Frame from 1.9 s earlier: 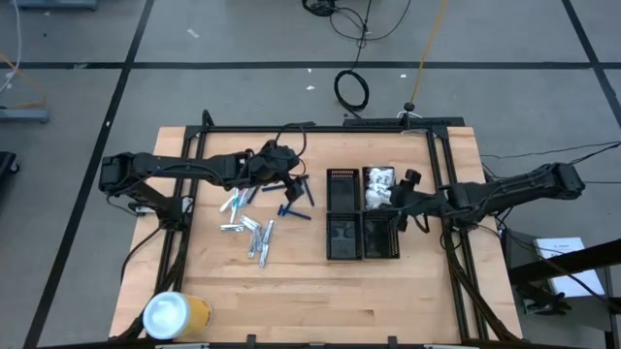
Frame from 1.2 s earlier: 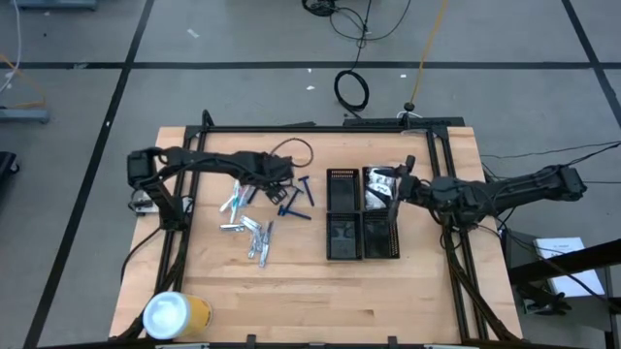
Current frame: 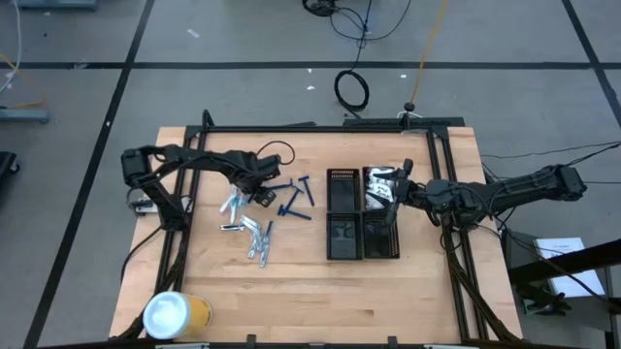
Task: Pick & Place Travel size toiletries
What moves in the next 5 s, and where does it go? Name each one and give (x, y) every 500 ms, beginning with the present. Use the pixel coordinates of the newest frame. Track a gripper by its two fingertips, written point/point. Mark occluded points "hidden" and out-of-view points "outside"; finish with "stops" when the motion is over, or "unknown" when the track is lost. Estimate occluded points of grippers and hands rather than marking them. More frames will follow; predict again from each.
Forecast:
blue disposable razor: (253, 192) (249, 187) (248, 183) (247, 179) (246, 175) (251, 173) (288, 171) (319, 176) (341, 186) (342, 193) (342, 195)
white and blue toothbrush: (245, 188) (241, 180) (239, 178) (238, 176) stops
robot's left gripper: (247, 186)/(257, 195) (243, 177)/(256, 185) (243, 173)/(256, 177) (248, 175)/(261, 179) (253, 179)/(257, 181) (257, 175)/(258, 175) (292, 171)/(292, 171) (323, 181)/(323, 181) (342, 189)/(343, 189) (342, 188)/(343, 189) (340, 183)/(346, 192)

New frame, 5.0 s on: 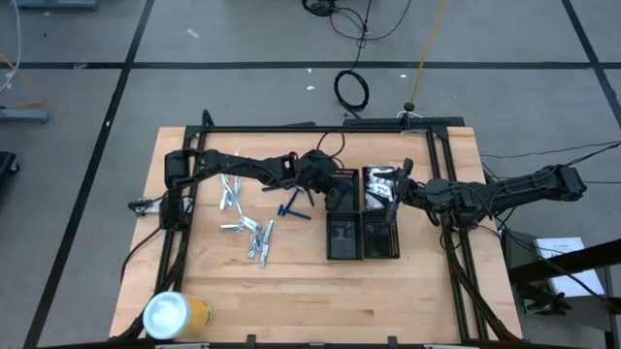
blue disposable razor: (278, 187) (278, 187) (278, 187) (277, 187) (277, 186) (277, 186) (293, 183) (309, 179) (330, 179) (343, 187) (341, 191)
robot's left gripper: (340, 183)/(346, 192) (304, 171)/(311, 184) (271, 178)/(277, 188) (267, 182)/(272, 192) (271, 188)/(275, 198) (273, 194)/(274, 195) (282, 182)/(282, 183) (310, 178)/(311, 178) (334, 181)/(334, 181) (342, 187)/(343, 189) (342, 187)/(344, 190)

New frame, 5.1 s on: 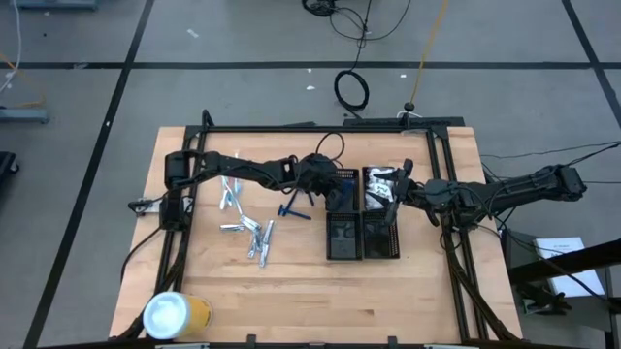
blue disposable razor: (308, 190) (308, 190) (308, 190) hidden hidden hidden hidden hidden hidden hidden (341, 192)
blue disposable razor: (291, 202) (291, 202) (291, 202) (288, 199) (283, 198) (278, 196) stops
robot's left gripper: (342, 186)/(345, 190) (329, 171)/(336, 182) (299, 181)/(310, 190) (299, 186)/(310, 193) (284, 186)/(294, 196) (284, 190)/(295, 198) (288, 192)/(291, 195) (290, 182)/(291, 182) (326, 181)/(326, 181) (328, 184)/(328, 185) (336, 195)/(336, 195)

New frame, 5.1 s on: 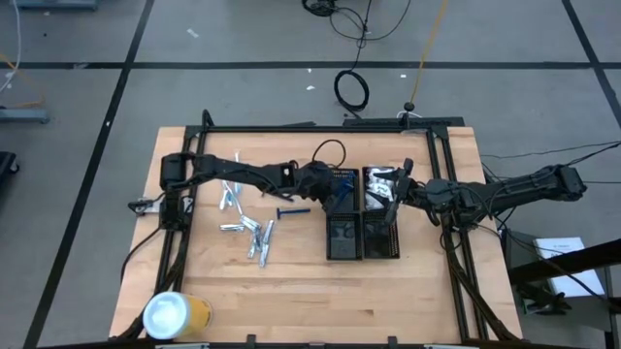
blue disposable razor: (278, 195) (278, 195) (278, 195) (278, 195) (278, 195) (278, 195) (278, 195) (291, 189) (317, 184) (331, 187) (341, 191)
robot's left gripper: (336, 193)/(337, 194) (336, 191)/(339, 195) (311, 178)/(317, 190) (275, 182)/(280, 192) (278, 189)/(280, 198) (274, 195)/(276, 204) (275, 201)/(275, 202) (301, 186)/(301, 186) (339, 188)/(339, 188) (344, 187)/(345, 189) (336, 181)/(342, 192)

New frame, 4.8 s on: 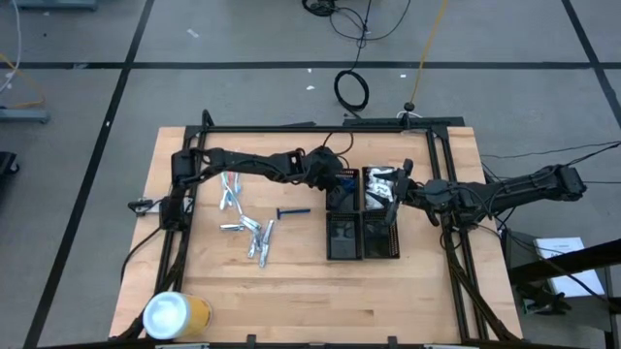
blue disposable razor: (293, 211) (293, 211) (293, 211) (292, 208) (292, 206) (314, 191) (339, 180) (343, 188) stops
robot's left gripper: (342, 182)/(347, 190) (305, 194)/(307, 209) (284, 202)/(287, 217) (282, 205)/(284, 217) (283, 210)/(284, 211) (313, 191)/(314, 192) (336, 187)/(337, 188) (340, 190)/(341, 191) (337, 185)/(343, 194) stops

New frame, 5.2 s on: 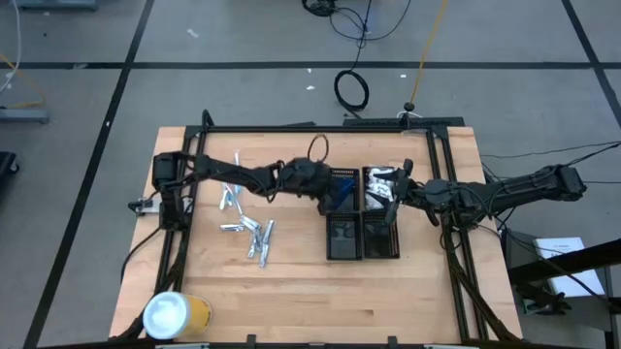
white and teal toothbrush: (232, 196) (232, 196) (232, 196) (232, 196) (233, 195) (235, 194) (264, 184) (305, 171) (318, 172) stops
robot's left gripper: (341, 187)/(344, 195) (339, 186)/(341, 193) (267, 168)/(273, 174) (231, 190)/(240, 192) (233, 202)/(241, 202) (234, 204)/(239, 205) (250, 191)/(251, 191) (301, 176)/(302, 176) (315, 178)/(315, 179) stops
robot's right gripper: (367, 191)/(372, 176) (363, 200)/(366, 184) (363, 200)/(366, 184) (363, 200)/(366, 184) (363, 200)/(366, 184) (363, 200)/(366, 184) (363, 200)/(366, 184) (347, 189)/(352, 174) (333, 179)/(337, 165) (320, 179)/(323, 166) (321, 175)/(322, 167)

